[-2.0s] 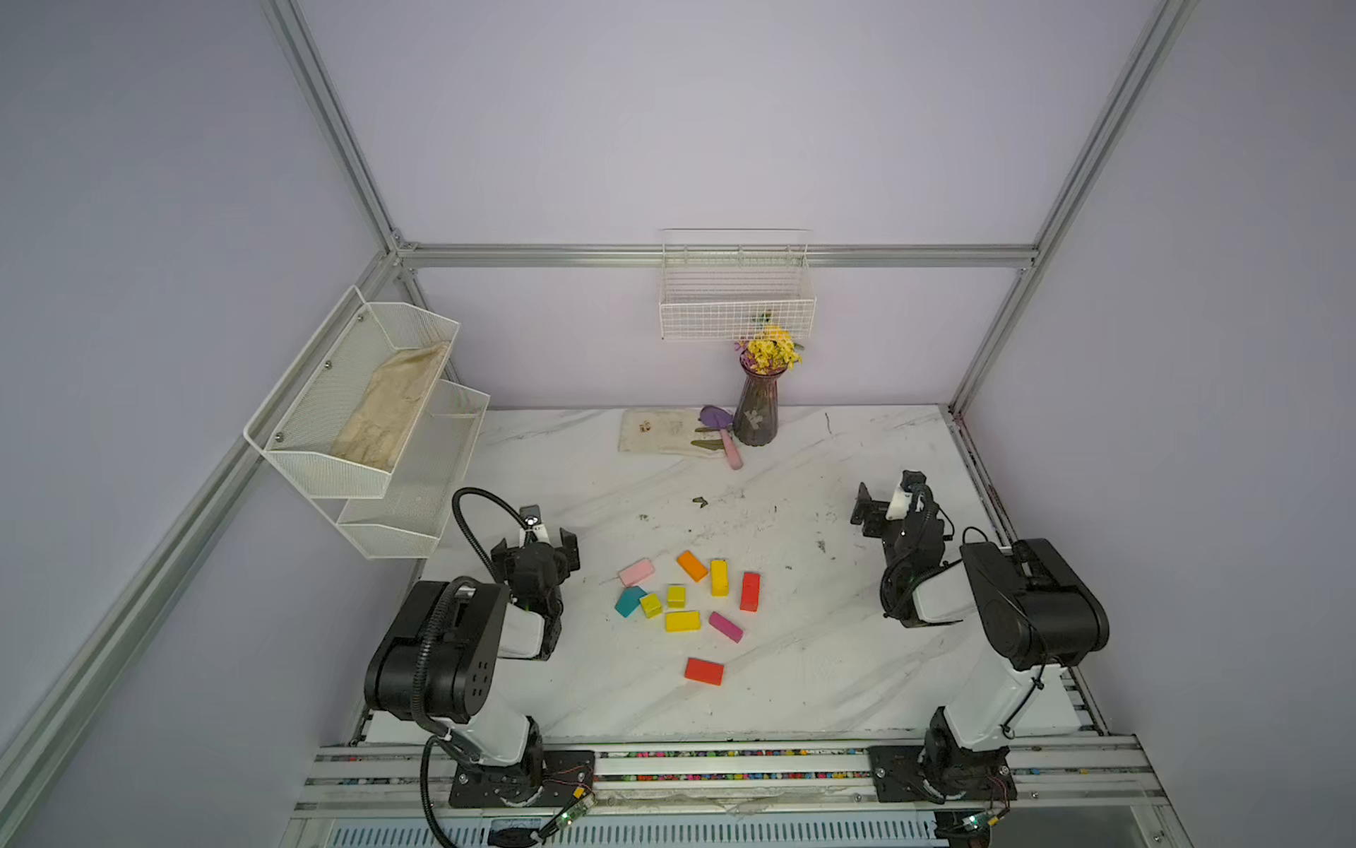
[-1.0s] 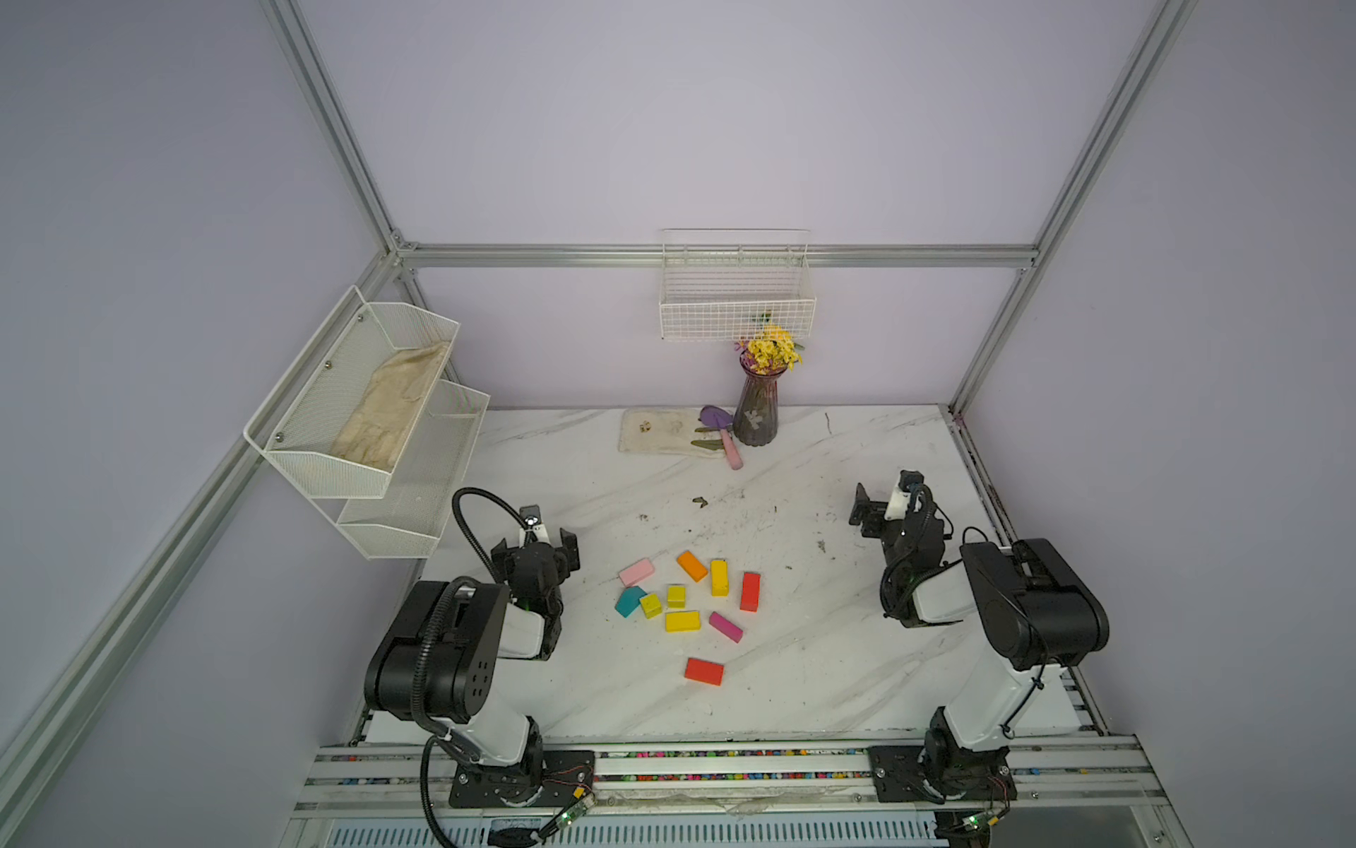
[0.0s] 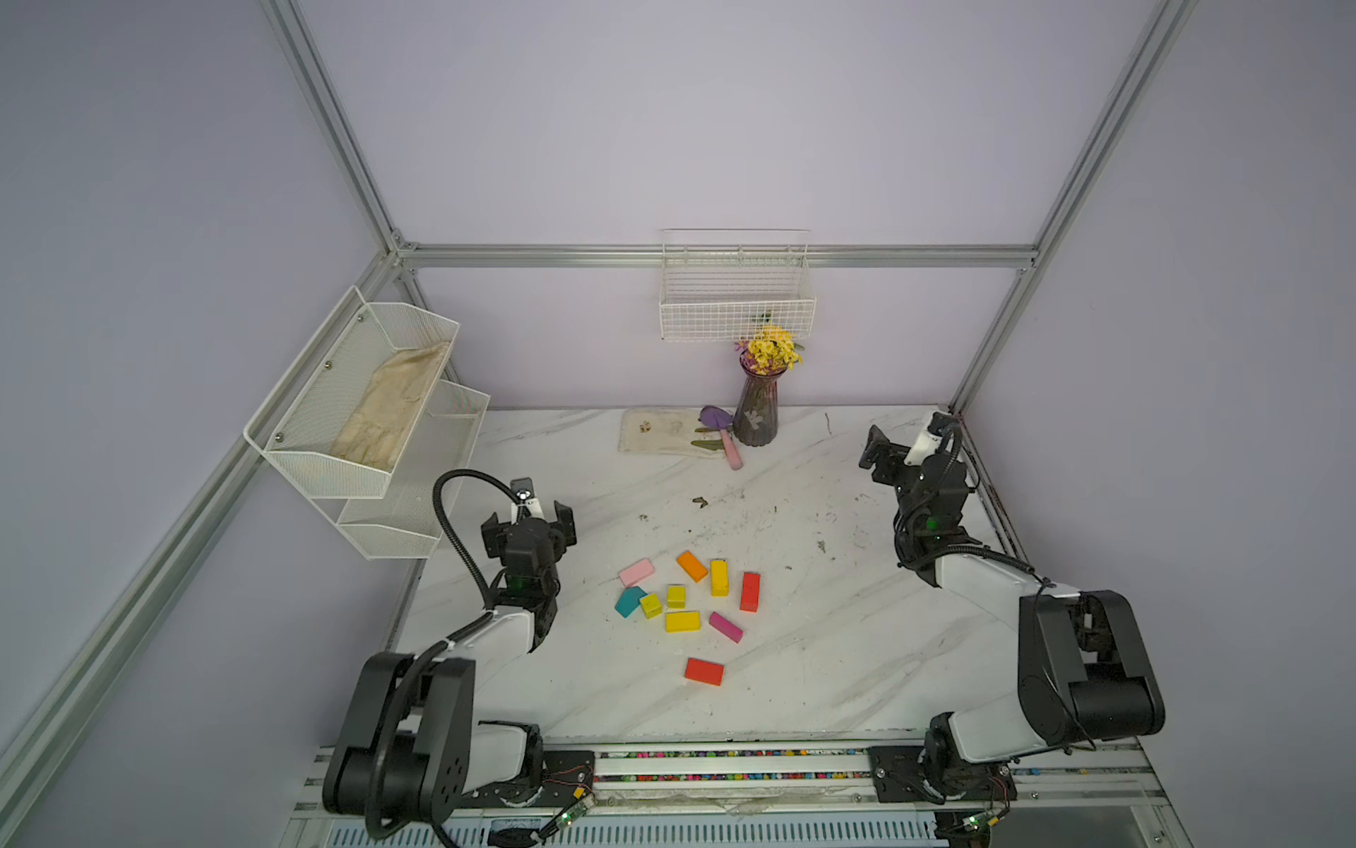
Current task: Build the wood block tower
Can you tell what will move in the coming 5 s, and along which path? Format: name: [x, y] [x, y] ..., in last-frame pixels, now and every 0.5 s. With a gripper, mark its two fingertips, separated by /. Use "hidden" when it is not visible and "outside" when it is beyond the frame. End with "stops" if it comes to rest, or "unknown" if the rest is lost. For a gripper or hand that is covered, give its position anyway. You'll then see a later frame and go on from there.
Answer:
robot's left gripper: [497, 513]/[553, 503] [476, 539]/[528, 504] [514, 535]/[562, 505] [522, 519]/[570, 494] [522, 519]/[570, 493] [522, 519]/[571, 494] [525, 519]/[573, 494] [534, 522]/[581, 498] stops
robot's right gripper: [870, 428]/[918, 438] [834, 457]/[876, 470] [740, 530]/[778, 530] [736, 564]/[771, 563] [734, 582]/[761, 579] [739, 593]/[760, 591] [737, 586]/[752, 584] [759, 520]/[773, 520] [767, 524]/[781, 524] stops

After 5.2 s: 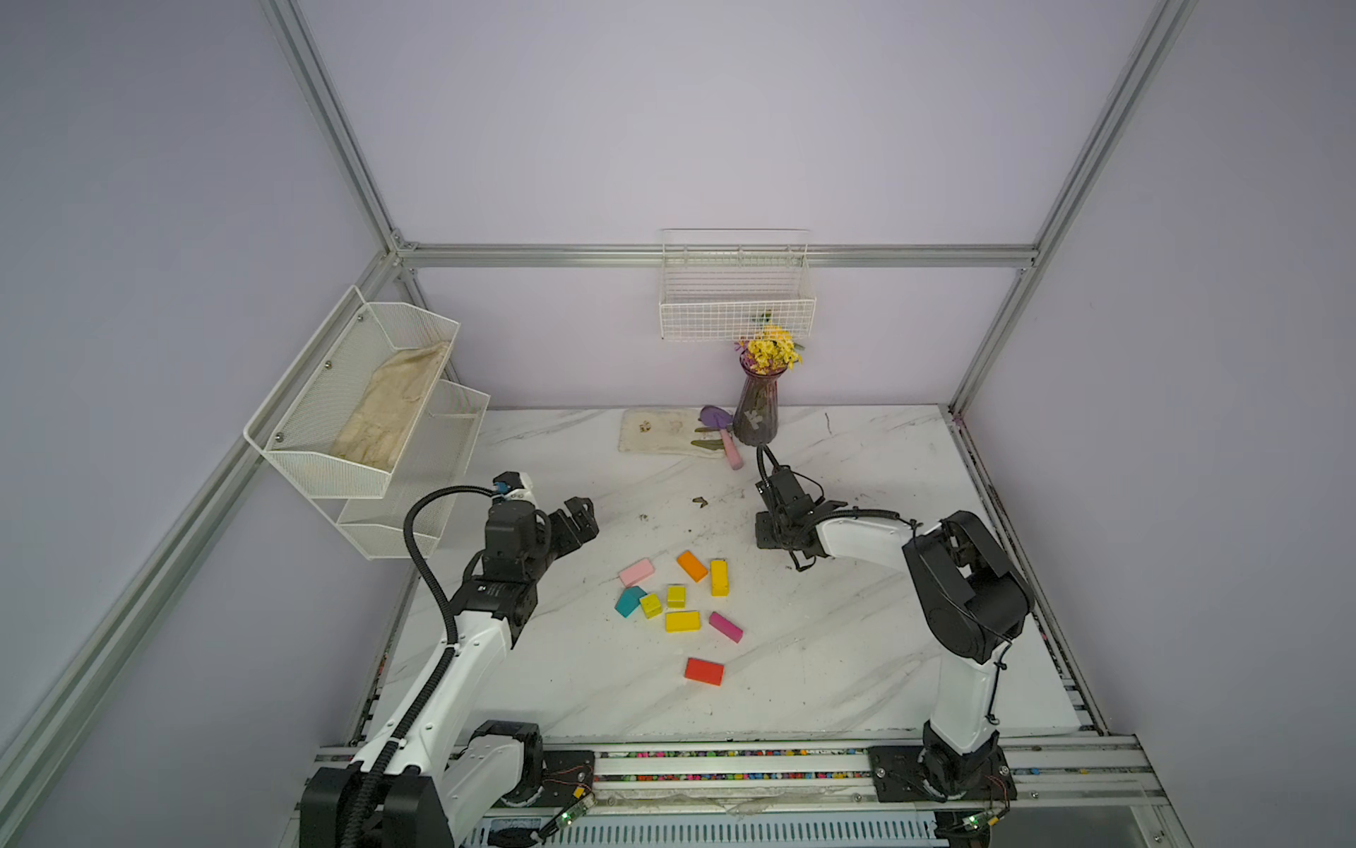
robot's left gripper: [544, 526]/[590, 503] [546, 526]/[592, 504] [532, 537]/[579, 511] [513, 547]/[559, 513] [580, 532]/[622, 518] [698, 557]/[735, 558] [716, 561]/[741, 562] [719, 569]/[742, 571] [712, 574]/[740, 577] [719, 576]/[736, 578] [737, 558]/[752, 559]
robot's right gripper: [765, 529]/[779, 528] [760, 529]/[784, 528] [778, 488]/[809, 494] [829, 498]/[872, 514] [844, 491]/[883, 506] stops

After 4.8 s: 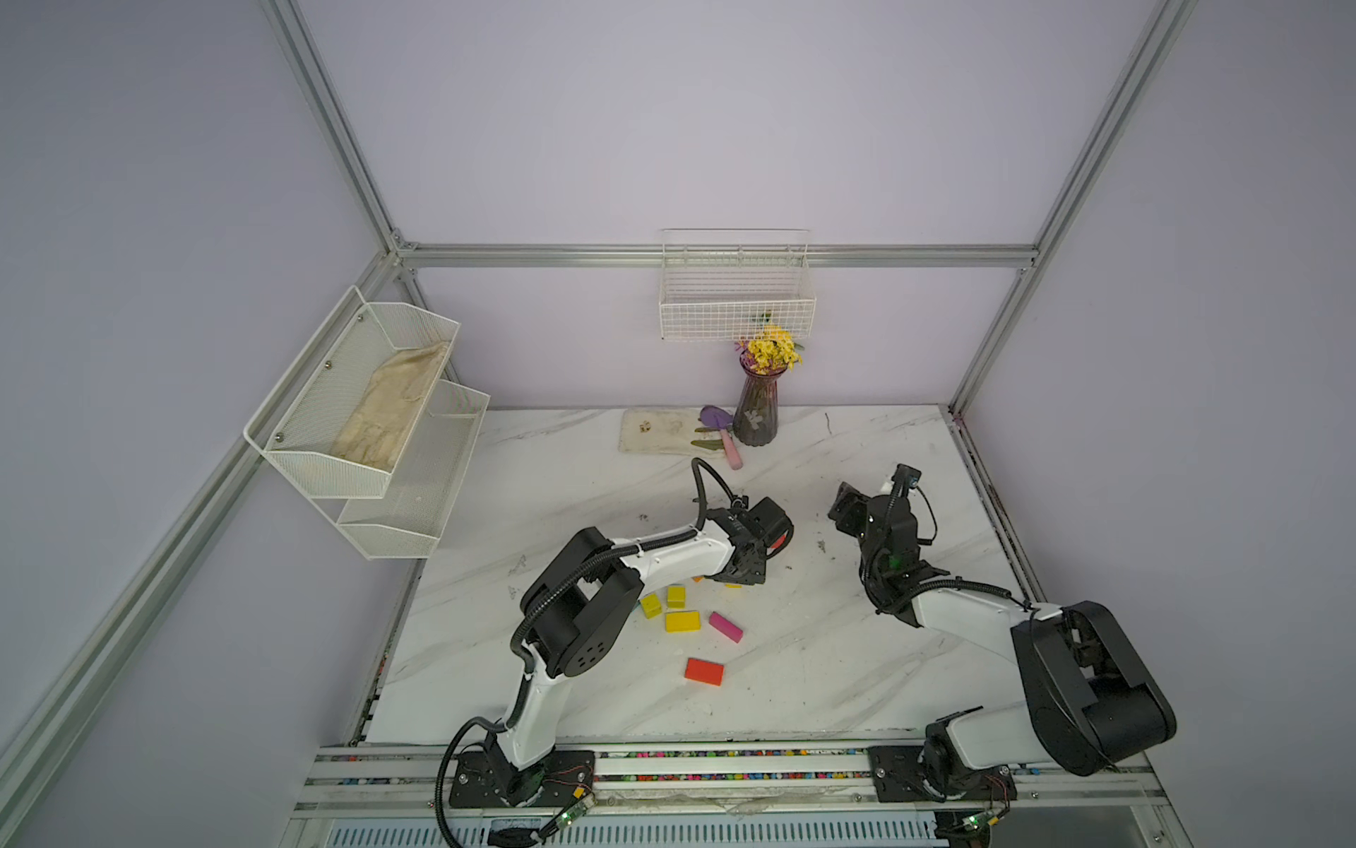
yellow wooden block: [731, 570] [750, 542] [753, 530] stops
robot's left gripper: [729, 568]/[744, 569] [744, 539]/[758, 539] [746, 529]/[760, 528] [747, 530]/[764, 529] [749, 528]/[768, 526] [748, 528]/[768, 526] [749, 503]/[764, 501] [734, 516]/[746, 514] [730, 535]/[740, 534] stops
robot's right gripper: [842, 485]/[878, 499] [842, 485]/[878, 499] [842, 485]/[878, 499] [842, 485]/[878, 499] [842, 486]/[878, 500] [842, 484]/[874, 496] [834, 490]/[858, 499] [809, 508]/[828, 512] [806, 509]/[824, 513] [799, 515]/[816, 518] [782, 520]/[798, 521]

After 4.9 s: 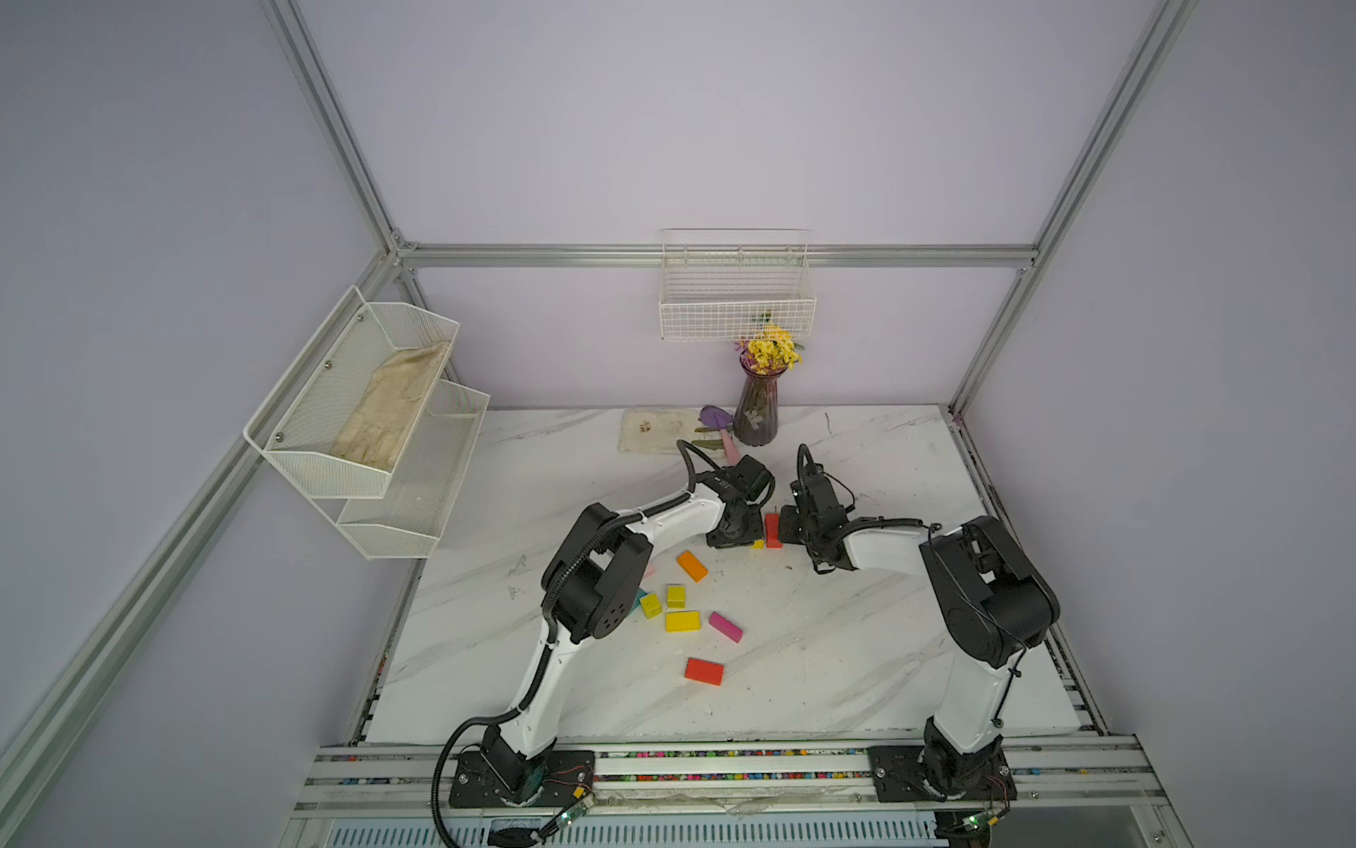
robot's left gripper: [738, 538]/[746, 537] [740, 538]/[749, 537] [742, 537]/[751, 536] [733, 533]/[746, 532] [672, 467]/[700, 464] [541, 536]/[601, 520] [556, 541]/[616, 528] [532, 537]/[593, 519] [536, 536]/[598, 520] stops
robot's right gripper: [782, 518]/[799, 519] [782, 520]/[798, 521] [781, 519]/[797, 520] [783, 516]/[806, 518] [802, 509]/[830, 514] [800, 509]/[824, 514] [713, 586]/[736, 578] [707, 612]/[734, 600] [703, 634]/[727, 622] [710, 625]/[721, 619] [716, 617]/[723, 614]

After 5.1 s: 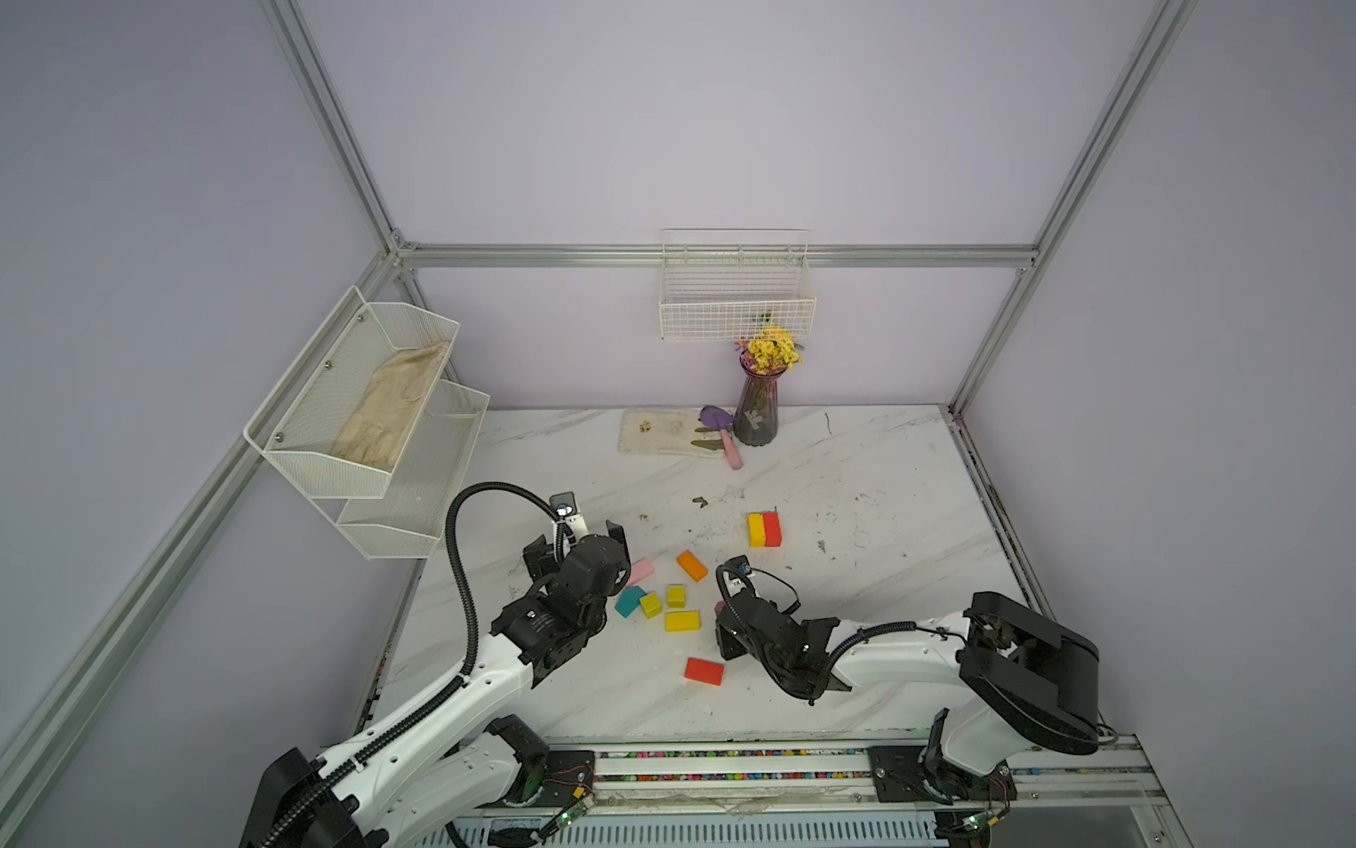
magenta wooden block: [725, 619] [729, 601] [729, 594] [733, 587] [735, 587] [735, 587] [735, 587] [735, 587] hidden hidden hidden
robot's left gripper: [547, 536]/[607, 524] [547, 537]/[607, 524] [549, 537]/[609, 526] [549, 535]/[610, 523] [551, 534]/[612, 524] [600, 514]/[658, 519] [675, 537]/[714, 562] [711, 555]/[743, 585] [726, 573]/[757, 608] stops
robot's right gripper: [718, 613]/[725, 610] [720, 597]/[727, 596] [724, 587]/[730, 586] [723, 584]/[734, 583] [738, 580]/[762, 579] [744, 521]/[776, 521] [849, 498]/[888, 510] stops

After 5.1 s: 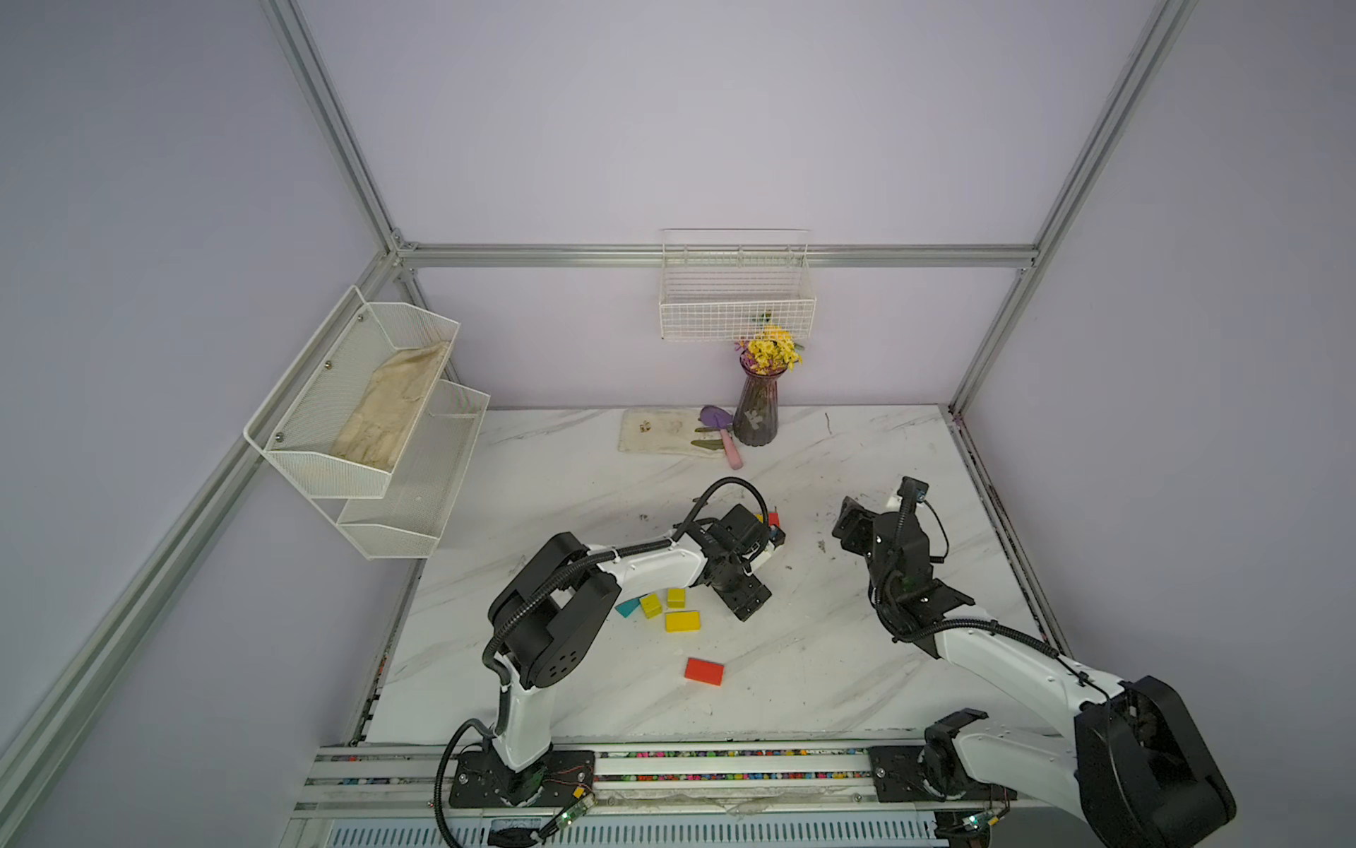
robot's left gripper: [732, 573]/[760, 606] [733, 581]/[756, 608] [729, 582]/[753, 610] [734, 583]/[755, 609] [732, 578]/[752, 603] [698, 522]/[730, 534] [694, 499]/[730, 501] [736, 507]/[767, 510] [758, 503]/[789, 506] [755, 511]/[785, 512] [751, 514]/[781, 514]

